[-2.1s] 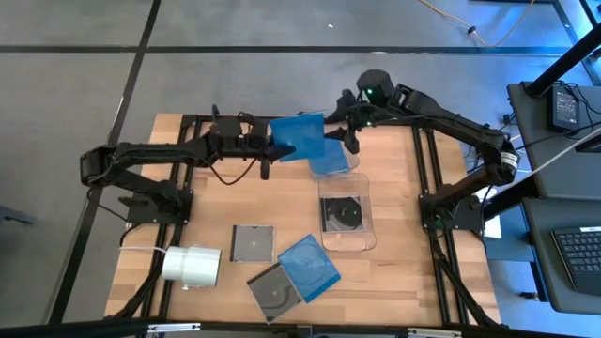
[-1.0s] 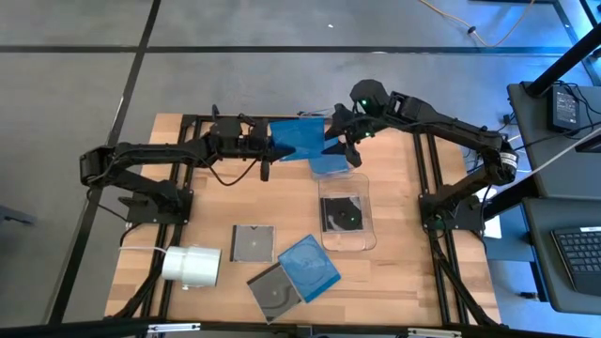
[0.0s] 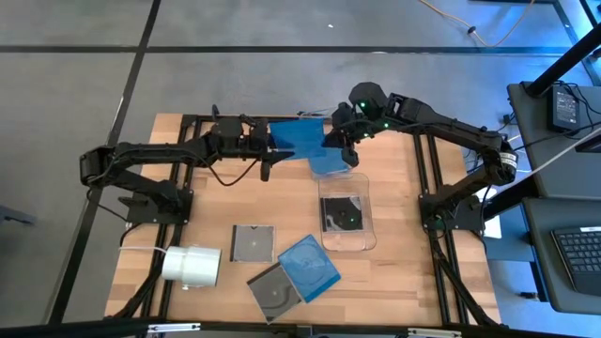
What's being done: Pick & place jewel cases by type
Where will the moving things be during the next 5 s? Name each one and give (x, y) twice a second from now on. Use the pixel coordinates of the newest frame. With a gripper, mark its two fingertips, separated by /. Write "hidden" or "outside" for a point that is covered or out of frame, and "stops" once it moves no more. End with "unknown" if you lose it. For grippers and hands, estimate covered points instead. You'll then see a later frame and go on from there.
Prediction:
blue plastic disc case: (299, 139) (308, 138) (318, 137) (321, 140) (323, 148) stops
robot's left gripper: (294, 147)/(295, 153) (286, 155)/(287, 165) (280, 162)/(281, 172) (279, 163)/(280, 172) (279, 163)/(280, 172) (278, 162)/(278, 172) (279, 174)/(279, 185) (285, 189)/(282, 200) (283, 214)/(278, 224) (287, 241)/(282, 251) (281, 251)/(277, 260)
robot's right gripper: (322, 145)/(322, 142) (330, 131)/(331, 129) (338, 132)/(340, 131) (338, 147)/(340, 146) (341, 147)/(343, 145) (339, 141)/(342, 139) (327, 122)/(329, 118) (327, 161)/(329, 155) (332, 221)/(334, 214) (343, 271)/(343, 264) (342, 286)/(343, 280)

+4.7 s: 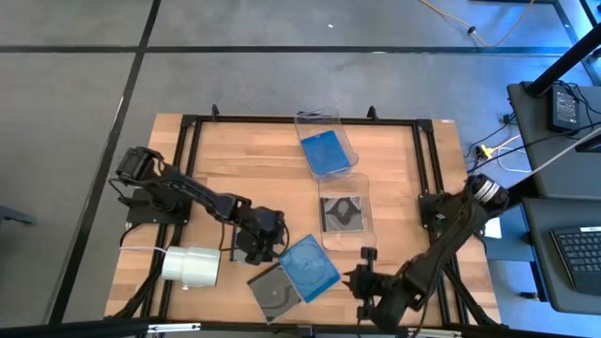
robot's left gripper: (284, 246)/(279, 256) (281, 252)/(277, 261) (281, 251)/(278, 258) (282, 250)/(279, 257) (282, 251)/(280, 256) (286, 253)/(283, 258) (286, 255)/(282, 260) (290, 248)/(287, 252) (294, 244)/(291, 248) (303, 249)/(301, 254) (304, 248)/(302, 253)

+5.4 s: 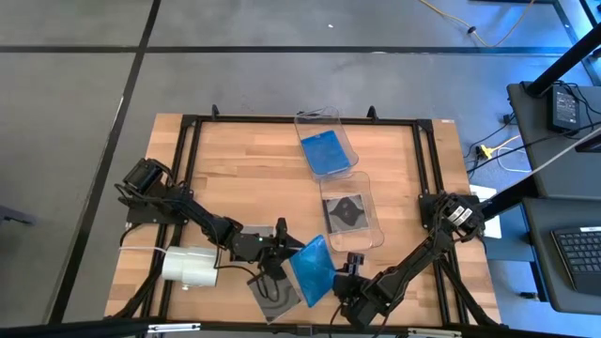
blue plastic disc case: (314, 270) (315, 271) (313, 270) (311, 271) (308, 276) (307, 276) (310, 276) (312, 267) (308, 234) (304, 199) (305, 164)
robot's left gripper: (304, 248)/(302, 254) (306, 250)/(301, 260) (306, 248)/(302, 258) (307, 250)/(302, 260) (302, 261)/(298, 269) (299, 264)/(295, 268) (297, 265)/(296, 266) (299, 259)/(298, 261) (292, 238)/(292, 240) (288, 190)/(289, 192) (287, 171)/(288, 173)
robot's right gripper: (332, 280)/(335, 267) (332, 280)/(335, 267) (332, 280)/(335, 267) (333, 280)/(335, 267) (333, 281)/(335, 267) (332, 280)/(335, 267) (331, 279)/(334, 265) (340, 277)/(344, 263) (363, 264)/(369, 250) (368, 220)/(377, 207) (355, 188)/(366, 177)

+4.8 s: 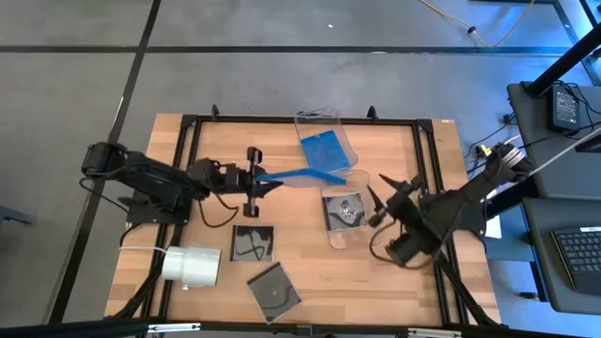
blue plastic disc case: (301, 177) (302, 164) (299, 165) (300, 165) (298, 163) (295, 164) (294, 168) (293, 172) (294, 171) stops
robot's left gripper: (283, 179)/(283, 182) (289, 172)/(289, 174) (279, 169)/(279, 171) (279, 167)/(280, 170) (277, 161)/(278, 164) (276, 166)/(277, 169) (276, 169)/(277, 172) (277, 171)/(277, 174) stops
robot's right gripper: (368, 186)/(380, 175) (324, 205)/(328, 190) (318, 191)/(320, 175) (342, 160)/(348, 146) (330, 185)/(330, 168) (296, 181)/(297, 165) (294, 181)/(295, 165) (292, 179)/(292, 170) (290, 178)/(290, 174) stops

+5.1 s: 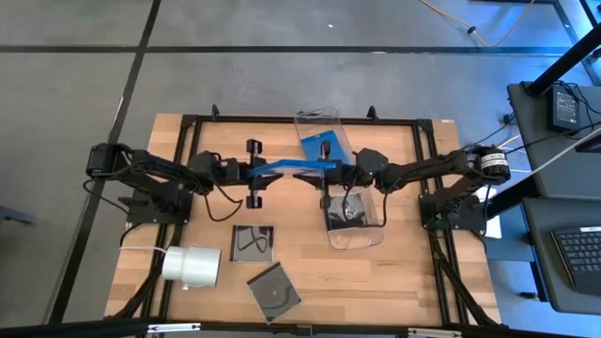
blue plastic disc case: (292, 166) (304, 152) (316, 138) (324, 129) (322, 137) (323, 139) (324, 141) (327, 146) (325, 150) stops
robot's left gripper: (283, 171)/(283, 176) (292, 176)/(292, 183) (290, 186)/(289, 193) (290, 187)/(289, 193) (290, 187)/(289, 193) (288, 188)/(288, 194) (288, 188)/(288, 194) (288, 188)/(288, 194) (285, 194)/(284, 200) (267, 205)/(267, 210) (265, 214)/(265, 220)
robot's right gripper: (293, 173)/(293, 169) (303, 157)/(304, 154) (343, 147)/(345, 145) (345, 152)/(346, 151) (345, 156)/(346, 155) (349, 158)/(351, 157) (350, 159)/(352, 157) (352, 155)/(356, 152) (355, 138)/(361, 133) (311, 148)/(313, 139) (284, 186)/(284, 177)

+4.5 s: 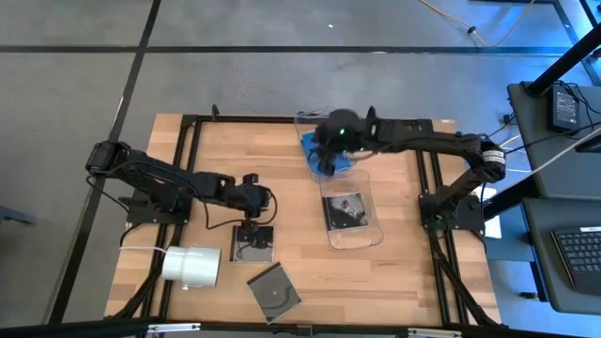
black CD jewel case: (252, 244) (252, 244) (252, 244) (252, 244) (252, 244) (252, 243) (259, 236) (262, 230) (266, 224) stops
robot's left gripper: (267, 205)/(267, 210) (265, 214)/(265, 220) (261, 215)/(261, 228) (244, 216)/(246, 230) (239, 223)/(241, 237) (236, 225)/(238, 239) (248, 214)/(249, 228) (258, 196)/(258, 210) (255, 192)/(260, 205) (254, 199)/(260, 209) (252, 207)/(257, 214)
robot's right gripper: (311, 148)/(313, 139) (284, 186)/(284, 177) (281, 204)/(279, 195) (281, 204)/(279, 196) (283, 203)/(282, 195) (284, 203)/(282, 195) (291, 205)/(289, 197) (295, 207)/(293, 199) (294, 208)/(291, 200) (293, 219)/(289, 212) (294, 230)/(290, 222)

